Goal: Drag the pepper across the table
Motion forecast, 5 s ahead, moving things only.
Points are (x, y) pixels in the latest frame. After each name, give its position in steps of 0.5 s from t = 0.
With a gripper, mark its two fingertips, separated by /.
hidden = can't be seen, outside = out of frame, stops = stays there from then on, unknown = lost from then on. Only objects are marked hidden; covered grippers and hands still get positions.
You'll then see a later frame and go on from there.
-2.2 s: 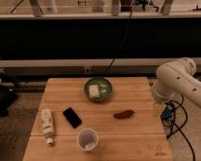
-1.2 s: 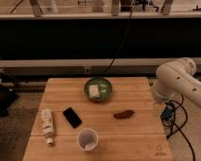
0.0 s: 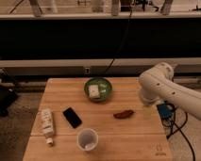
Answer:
dark red pepper: (124, 114) (124, 114) (124, 114) (124, 114) (124, 114) (124, 114) (124, 114) (125, 118) (123, 119) (121, 120) (119, 121)
robot's right gripper: (145, 118)/(138, 97) (141, 119)/(131, 99) (137, 119)/(126, 101) (134, 120)/(122, 103) (133, 122)/(121, 106) (133, 123)/(120, 107) (133, 124)/(120, 108) (129, 120)/(124, 114) (127, 117)/(126, 116) (124, 118)/(123, 116) (122, 118)/(120, 116)

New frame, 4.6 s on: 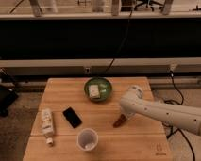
dark red pepper: (121, 120) (119, 121) (118, 121) (118, 121) (118, 120) (117, 120) (117, 119) (117, 118) (117, 118) stops
robot's right gripper: (124, 118)/(123, 116) (122, 117)/(120, 116) (121, 117)/(119, 116) (120, 117)/(119, 116) (120, 116)/(119, 115) (119, 115)/(117, 114) (119, 114)/(117, 114) (118, 113)/(116, 113) (118, 113)/(116, 112) stops

